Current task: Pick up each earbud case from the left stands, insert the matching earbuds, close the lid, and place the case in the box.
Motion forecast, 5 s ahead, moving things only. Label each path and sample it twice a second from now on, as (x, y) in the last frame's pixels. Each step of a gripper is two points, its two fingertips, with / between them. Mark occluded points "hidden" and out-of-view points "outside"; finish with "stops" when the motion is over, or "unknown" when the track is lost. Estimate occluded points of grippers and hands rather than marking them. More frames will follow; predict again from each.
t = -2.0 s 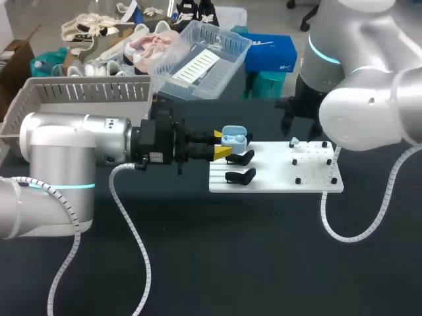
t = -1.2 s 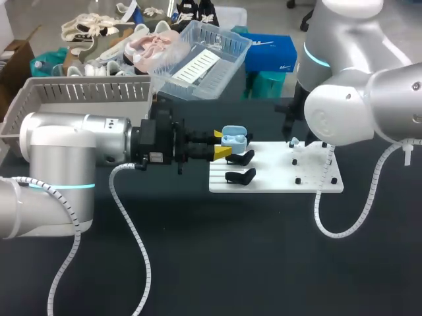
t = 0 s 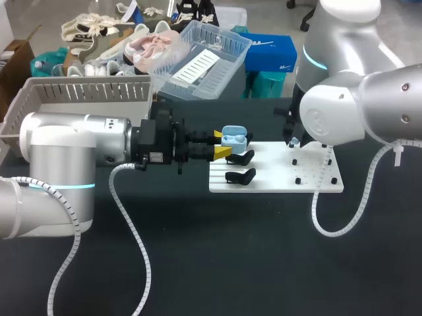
light blue earbud: (294, 142) (294, 142) (295, 133) (295, 112) (280, 97) (257, 102) (239, 116) (236, 121) (226, 117) (227, 120) (227, 120)
robot's right gripper: (290, 143)/(301, 145) (293, 143)/(298, 144) (293, 137)/(298, 138) (296, 111)/(301, 112) (277, 93)/(284, 93) (254, 102)/(261, 101) (234, 118)/(240, 117) (237, 122)/(243, 121) (227, 116)/(232, 115) (230, 119)/(234, 116) (230, 119)/(234, 116)

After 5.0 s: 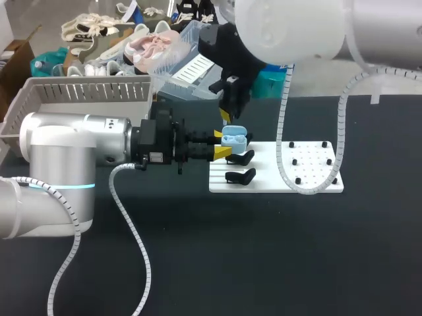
light blue earbud: (227, 120) (227, 129) (228, 135) (228, 135) (228, 136) stops
robot's right gripper: (230, 119)/(234, 116) (232, 129)/(236, 126) (231, 133)/(235, 129) (233, 133)/(237, 129) (232, 133)/(236, 130) (231, 135)/(235, 132) (230, 139)/(235, 135) (224, 140)/(235, 130) (231, 125)/(260, 111) (236, 117)/(275, 108) (238, 124)/(276, 117)

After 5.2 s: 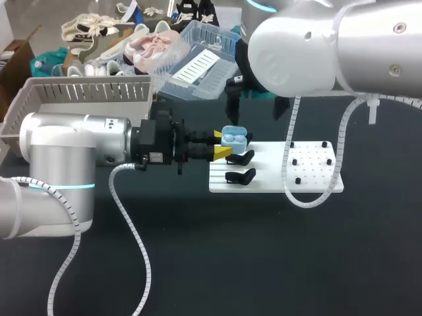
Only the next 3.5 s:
light blue earbud case: (234, 140) (234, 142) (227, 134) (202, 117) (171, 109) (144, 103) (117, 96) (101, 92)
robot's left gripper: (230, 141)/(231, 150) (230, 141)/(231, 150) (228, 136)/(229, 144) (200, 113)/(201, 122) (159, 112)/(163, 118) (122, 105)/(128, 110) (101, 103)/(108, 106) (96, 93)/(107, 98)
robot's right gripper: (237, 125)/(276, 117) (239, 127)/(278, 119) (248, 118)/(286, 109) (264, 124)/(296, 112) (271, 124)/(302, 112) stops

